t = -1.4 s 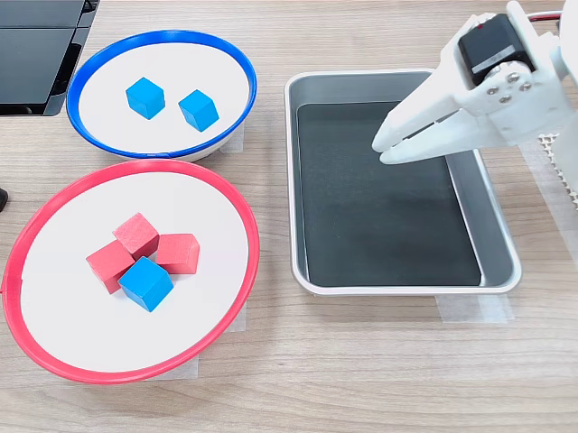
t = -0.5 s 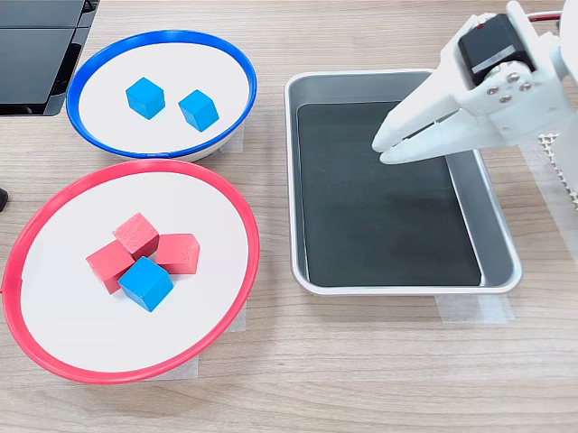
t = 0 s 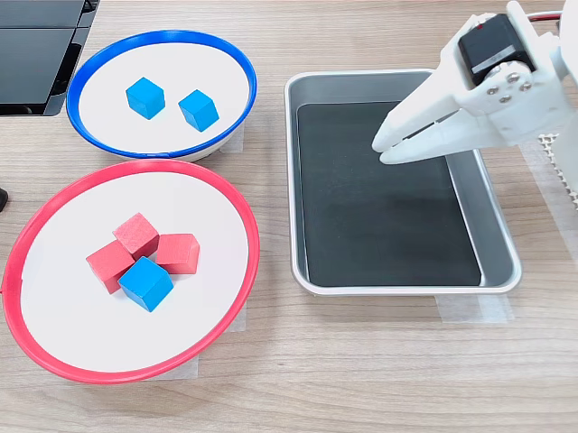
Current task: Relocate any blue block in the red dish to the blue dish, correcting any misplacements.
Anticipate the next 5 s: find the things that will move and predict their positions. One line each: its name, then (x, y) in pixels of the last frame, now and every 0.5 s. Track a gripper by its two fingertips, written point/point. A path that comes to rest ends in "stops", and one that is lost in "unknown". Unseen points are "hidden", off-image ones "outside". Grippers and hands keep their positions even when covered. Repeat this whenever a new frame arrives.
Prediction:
white robot gripper: (375, 149)/(382, 160) (332, 123)/(342, 133) (290, 97)/(301, 106) (196, 101)/(213, 107) (154, 176)/(172, 179) (121, 240)/(156, 252) (129, 231)/(165, 248) (137, 221)/(173, 245) (137, 236)/(175, 263) (125, 261)/(165, 288) (119, 273)/(163, 299)

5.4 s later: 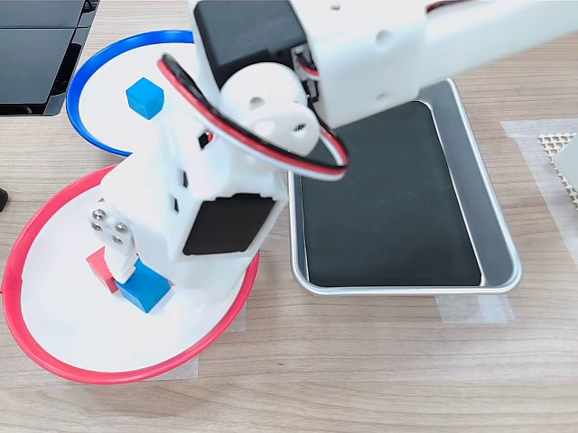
blue block: (143, 284) (145, 286) (144, 285) (135, 280) (137, 282) (142, 282) (144, 281) (127, 228) (97, 139) (91, 70) (184, 78)
red block: (111, 266) (109, 262) (103, 257) (88, 248) (92, 255) (95, 254) stops
white robot gripper: (122, 280)/(170, 303) (123, 274)/(168, 303) (122, 266)/(165, 299) (117, 250)/(156, 285) (112, 270)/(160, 299) (113, 275)/(160, 303) (122, 269)/(160, 299) (105, 214)/(145, 246) (71, 125)/(117, 160) (65, 56)/(111, 92) (166, 64)/(199, 97)

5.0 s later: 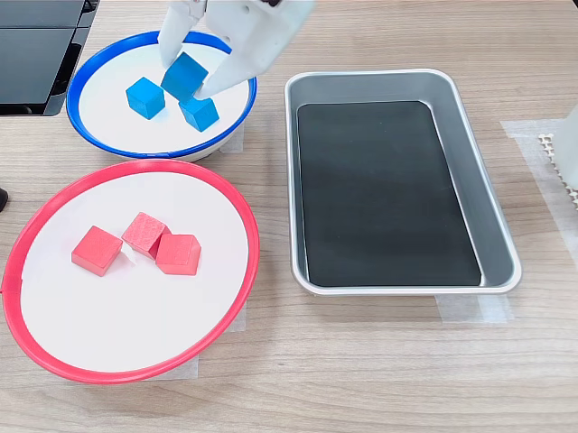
blue block: (184, 78) (162, 79) (150, 97) (158, 105) (165, 113) (169, 118) stops
white robot gripper: (166, 64)/(199, 97) (146, 66)/(176, 97) (135, 81)/(164, 114) (144, 89)/(173, 122) (168, 92)/(188, 116) (235, 111)/(247, 127) (346, 147)/(354, 159) (368, 154)/(376, 166) (377, 156)/(385, 167) stops

